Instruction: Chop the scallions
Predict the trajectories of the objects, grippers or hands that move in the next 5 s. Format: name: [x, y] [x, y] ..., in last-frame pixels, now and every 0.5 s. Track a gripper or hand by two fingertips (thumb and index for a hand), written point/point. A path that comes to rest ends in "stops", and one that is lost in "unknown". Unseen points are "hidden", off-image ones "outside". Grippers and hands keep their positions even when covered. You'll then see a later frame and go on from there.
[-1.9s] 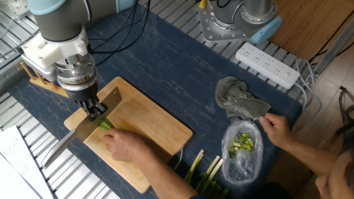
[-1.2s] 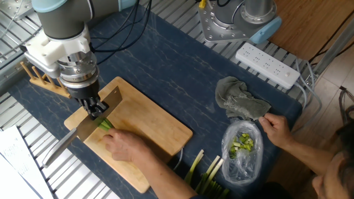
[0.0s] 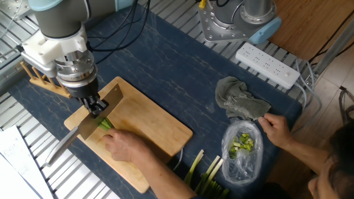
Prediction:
gripper: [93, 116]/[92, 116] [91, 114]/[91, 113] [96, 110]/[96, 109] [100, 112]/[100, 112] [100, 114]/[100, 114] [99, 116]/[99, 116] [99, 118]/[99, 118] [100, 119]/[99, 118] [99, 121]/[99, 120] [98, 120]/[98, 120] [101, 115]/[101, 115]

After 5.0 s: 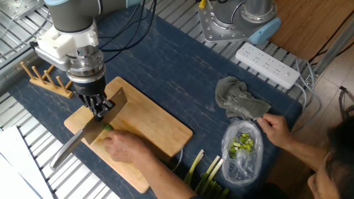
steel cleaver: [95, 125] [96, 125] [95, 118] [92, 114] [91, 119] [90, 125] [89, 128] [88, 131] [89, 133] stops
hand on the left: [108, 132]/[103, 140] [108, 132]/[103, 140] [109, 133]/[103, 141] [110, 134]/[104, 142] [113, 136]/[107, 144] [116, 138]/[110, 146] stops
gripper: [101, 114]/[101, 114] [101, 116]/[101, 116] [98, 107]/[97, 107] [97, 104]/[97, 103] [96, 111]/[96, 111] [95, 118]/[95, 118] [94, 122]/[93, 121] [93, 125]/[93, 125] [95, 127]/[95, 127] stops

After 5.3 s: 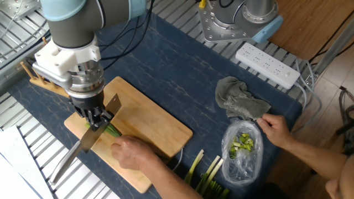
steel cleaver: [91, 134] [91, 134] [91, 132] [88, 130] [81, 127] [85, 130] [91, 133] [87, 133] [86, 134] stops
hand on the left: [118, 138]/[112, 146] [118, 138]/[112, 146] [118, 138]/[112, 146] [118, 138]/[112, 146] [118, 138]/[112, 146] [117, 138]/[111, 146] [113, 137]/[109, 145] [115, 138]/[100, 145] [117, 138]/[99, 144] [121, 137]/[107, 142] [125, 136]/[113, 141]
gripper: [97, 126]/[97, 126] [99, 123]/[98, 123] [98, 123]/[97, 122] [88, 114]/[87, 114] [84, 116]/[84, 116] [91, 120]/[90, 120] [97, 126]/[96, 126] [93, 127]/[92, 127] [91, 128]/[90, 128] stops

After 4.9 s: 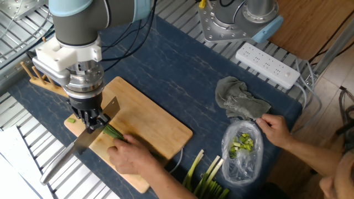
steel cleaver: [86, 137] [87, 136] [88, 136] [88, 135] [89, 135] [89, 135] [89, 135] [90, 135] [88, 134] [80, 130] [76, 126]
gripper: [92, 130]/[91, 130] [93, 130]/[92, 130] [93, 128]/[93, 128] [95, 127]/[94, 127] [95, 127]/[95, 127] [96, 126]/[95, 125] [95, 127]/[95, 127] [93, 127]/[93, 127] [93, 127]/[93, 127] [82, 124]/[81, 123] [81, 120]/[81, 120]

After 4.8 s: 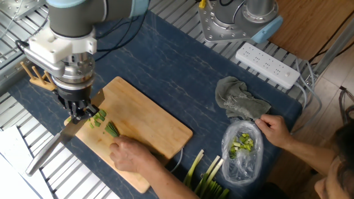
steel cleaver: [71, 128] [84, 123] [101, 121] [104, 119] [104, 120] [102, 123] [102, 123] [102, 124] [97, 126] [88, 129] [89, 128]
gripper: [78, 121]/[77, 120] [88, 118]/[87, 118] [105, 116]/[104, 116] [109, 114]/[109, 114] [110, 114]/[110, 114] [108, 117]/[108, 117] [107, 120]/[107, 120] [105, 120]/[105, 120] [101, 122]/[101, 122] [92, 124]/[92, 123] [97, 121]/[96, 120]

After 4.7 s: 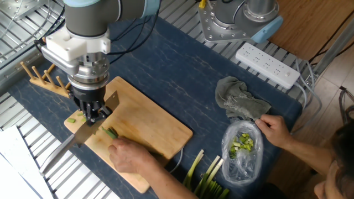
steel cleaver: [86, 129] [91, 127] [97, 125] [100, 123] [99, 124] [98, 126] [97, 128] [95, 130] [93, 132] stops
gripper: [92, 123]/[91, 123] [100, 119]/[100, 119] [105, 119]/[105, 118] [106, 119]/[106, 119] [105, 119]/[104, 119] [103, 121]/[103, 120] [102, 123]/[102, 123] [101, 126]/[101, 125] [100, 127]/[99, 127] [97, 131]/[97, 130] [96, 131]/[96, 131]

